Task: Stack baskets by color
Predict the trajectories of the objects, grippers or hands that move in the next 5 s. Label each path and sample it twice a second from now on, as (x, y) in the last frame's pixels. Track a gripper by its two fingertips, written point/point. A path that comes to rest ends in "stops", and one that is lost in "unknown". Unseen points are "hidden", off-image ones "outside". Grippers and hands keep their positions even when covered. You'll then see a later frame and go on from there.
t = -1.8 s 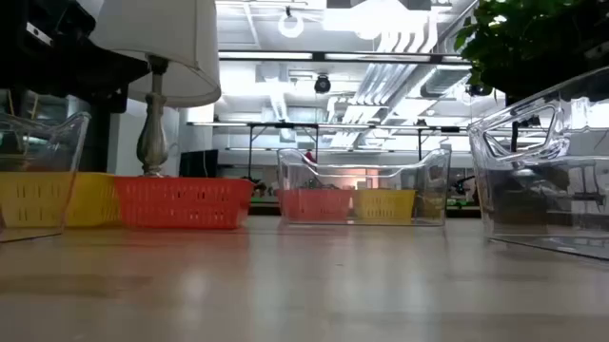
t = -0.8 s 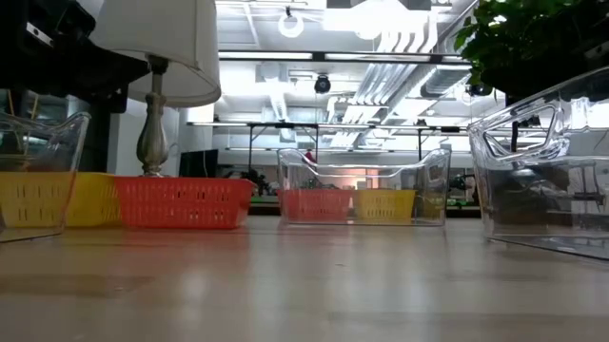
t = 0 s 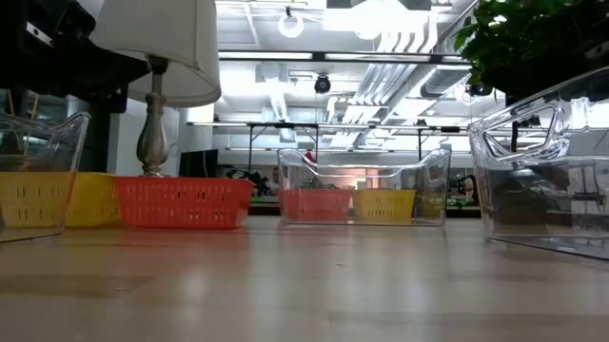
robot's right gripper: (480, 78)/(480, 78) (480, 78)/(480, 78) (480, 78)/(480, 78) (480, 78)/(480, 78) (480, 76)/(480, 76) (488, 12)/(488, 12) (434, 11)/(435, 18) (380, 44)/(394, 48) (372, 64)/(381, 75) outside outside

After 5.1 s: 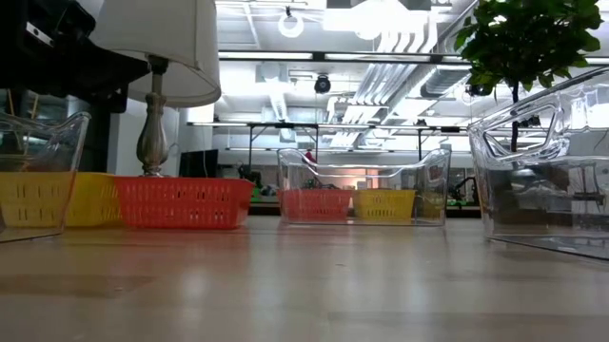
yellow plastic basket: hidden hidden hidden hidden hidden hidden hidden (367, 99) (386, 152) (385, 169) (387, 181)
robot's right gripper: outside outside outside outside outside outside outside (358, 100)/(358, 100) (354, 150)/(354, 150) (360, 157)/(360, 157) (368, 171)/(368, 171)

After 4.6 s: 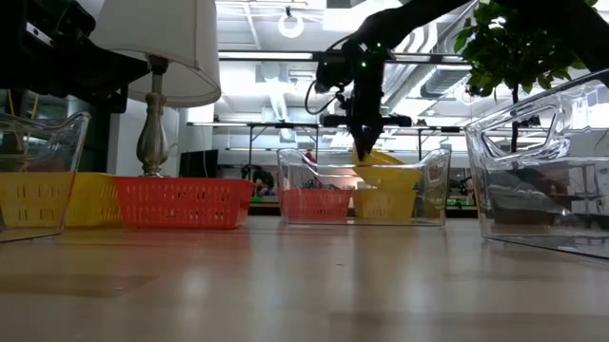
yellow plastic basket: (385, 173) (388, 182) (390, 192) (393, 201) stops
robot's left gripper: (148, 68)/(148, 68) (148, 68)/(148, 68) (148, 68)/(148, 68) (148, 68)/(148, 68) (148, 68)/(148, 68) (148, 68)/(148, 68) (148, 65)/(148, 65) (162, 46)/(157, 35) (173, 87)/(176, 66) (105, 158)/(122, 155) (70, 173)/(91, 179)
robot's right gripper: (362, 159)/(362, 159) (367, 171)/(368, 171) (369, 165)/(381, 162) (366, 150)/(376, 145) (382, 105)/(389, 102) (399, 30)/(401, 41) (403, 21)/(404, 30) stops

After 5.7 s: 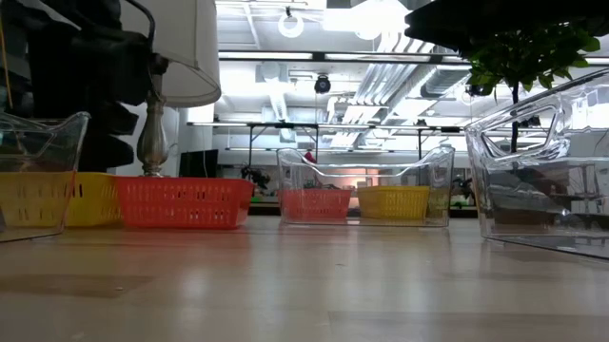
yellow plastic basket: (63, 199) (70, 200) (80, 184) (142, 119) (249, 72) (336, 69) (371, 99) (392, 104) (400, 119) (404, 141) (394, 154)
red plastic basket: (184, 202) (196, 200) (205, 201) stops
robot's left gripper: (61, 190)/(80, 204) (66, 196)/(73, 201) (78, 177)/(78, 177) (143, 102)/(143, 102) (251, 46)/(251, 46) (330, 68)/(330, 68) (356, 100)/(356, 100) (361, 104)/(361, 104) (356, 123)/(356, 123) (371, 136)/(371, 136) (360, 149)/(360, 149)
robot's right gripper: (403, 21)/(404, 31) (403, 22)/(404, 31) (403, 22)/(404, 31) (403, 19)/(404, 28) (403, 7)/(403, 18) stops

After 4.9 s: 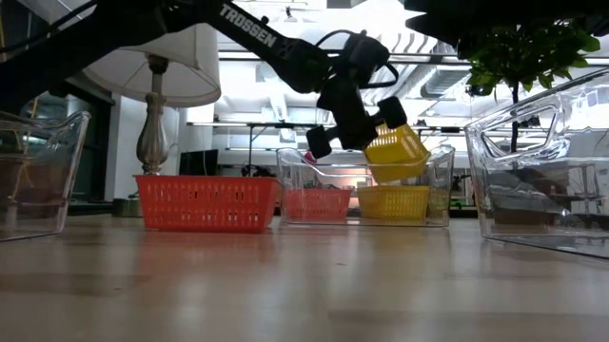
yellow plastic basket: (396, 152) (392, 159) (394, 173) (393, 192) (392, 194) stops
robot's left gripper: (363, 146)/(363, 146) (361, 156)/(361, 156) (366, 158)/(367, 157) (361, 159)/(374, 155) (367, 105)/(383, 103) (313, 26)/(326, 23) (268, 42)/(274, 33) (264, 30)/(270, 19) (260, 40)/(266, 30) stops
robot's right gripper: (404, 7)/(403, 22) (404, 6)/(403, 22) (404, 6)/(403, 22) (404, 8)/(403, 23) (404, 7)/(403, 22) (406, 0)/(403, 17) outside/(402, 4) outside outside outside outside

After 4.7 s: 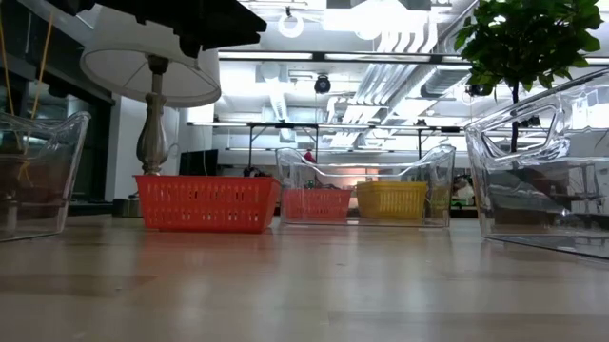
red plastic basket: hidden hidden hidden hidden hidden (334, 13) (327, 60) (321, 140) (321, 174) (322, 177) (322, 182)
robot's left gripper: (260, 37)/(265, 28) (260, 39)/(265, 30) (260, 39)/(265, 30) (260, 39)/(265, 30) (260, 38)/(265, 29) (234, 4)/outside outside stops
robot's right gripper: outside outside outside outside outside outside (333, 73)/(333, 73) (325, 152)/(325, 152) (328, 174)/(328, 174) (326, 175)/(326, 175) (323, 175)/(322, 173)

